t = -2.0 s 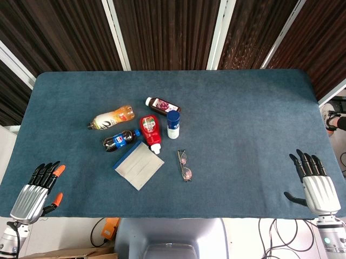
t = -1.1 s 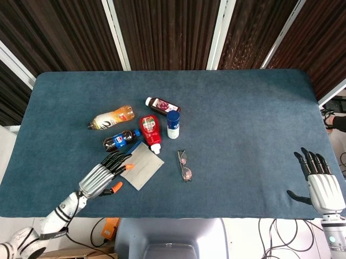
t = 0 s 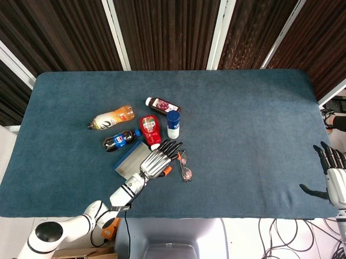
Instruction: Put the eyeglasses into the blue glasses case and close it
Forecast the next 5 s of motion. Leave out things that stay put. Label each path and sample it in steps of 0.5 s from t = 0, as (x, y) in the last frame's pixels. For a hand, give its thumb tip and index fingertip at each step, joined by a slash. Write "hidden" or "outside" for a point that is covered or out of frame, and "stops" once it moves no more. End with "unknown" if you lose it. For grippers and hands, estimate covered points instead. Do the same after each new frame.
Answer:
thin-framed eyeglasses: (184, 166) (184, 166) (184, 166) (181, 165) (168, 164) (147, 163) (140, 163) (144, 163) stops
left robot hand: (171, 167)/(180, 158) (179, 168)/(187, 161) (180, 168)/(185, 164) (178, 166)/(180, 165) (167, 163)/(169, 162) (146, 162)/(147, 161) (139, 162)/(140, 161) (143, 162)/(145, 161) (142, 162)/(147, 155) (137, 161)/(146, 144) (149, 167)/(155, 143)
right robot hand: (300, 185)/(314, 146) (305, 185)/(320, 145) (307, 185)/(324, 145) (307, 185)/(324, 145) (306, 185)/(322, 145) (305, 186)/(320, 146) (303, 186)/(318, 147) stops

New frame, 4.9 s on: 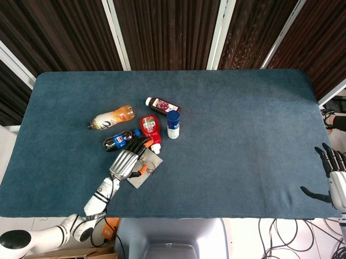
thin-framed eyeglasses: (145, 161) (142, 159) (142, 158) (140, 157) (134, 154) (130, 154) stops
blue glasses case: (137, 163) (137, 163) (137, 163) (137, 163) (136, 159) (132, 160) (131, 161) (131, 161) (131, 161) (130, 160) (129, 155)
Pepsi bottle: (121, 140) (121, 140) (121, 140) (121, 140) (119, 137) (116, 136) stops
left robot hand: (146, 166)/(152, 142) (160, 171)/(167, 147) (157, 172)/(165, 149) (149, 171)/(156, 148) (133, 166)/(138, 142) (120, 163)/(123, 139) (128, 172)/(132, 150) (141, 182)/(144, 163) (142, 182)/(145, 164) (136, 178)/(138, 161) (130, 169)/(132, 159)

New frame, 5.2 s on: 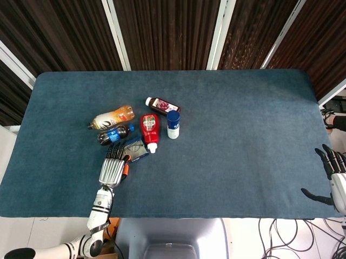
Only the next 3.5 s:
thin-framed eyeglasses: (129, 152) (132, 160) hidden hidden hidden hidden hidden hidden
blue glasses case: (128, 154) (131, 163) (131, 168) (131, 167) stops
left robot hand: (127, 165)/(130, 159) (124, 165)/(127, 161) (122, 164)/(126, 162) (125, 160)/(129, 159) (129, 157)/(132, 156) (133, 159)/(137, 146) (115, 167)/(118, 148) (82, 180)/(85, 154)
right robot hand: (302, 189)/(315, 149) (301, 189)/(315, 149) (301, 190)/(314, 149) (301, 189)/(315, 149) (302, 189)/(316, 149) (302, 189)/(316, 149) (300, 190)/(313, 149) (297, 191)/(308, 151)

